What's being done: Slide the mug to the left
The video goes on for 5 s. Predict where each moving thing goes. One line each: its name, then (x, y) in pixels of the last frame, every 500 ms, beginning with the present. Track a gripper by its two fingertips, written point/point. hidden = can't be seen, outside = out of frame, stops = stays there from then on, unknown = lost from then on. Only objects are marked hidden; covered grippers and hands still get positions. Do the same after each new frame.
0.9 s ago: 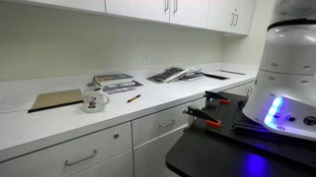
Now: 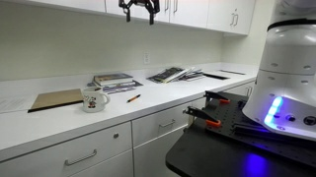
white cartoon mug: (95, 100) (95, 100) (95, 100) (95, 100) (95, 100) (95, 100) (96, 99) (96, 100) (84, 105) (71, 110) (70, 111)
black two-finger gripper: (128, 22)/(152, 25) (118, 42)/(140, 44) (107, 61)/(129, 63) (105, 66)/(127, 68) (99, 80)/(119, 80) (96, 91)/(116, 92) (99, 95)/(110, 95) (101, 95)/(106, 95) (90, 100)/(95, 100) (78, 104)/(84, 104) (70, 99)/(83, 99)

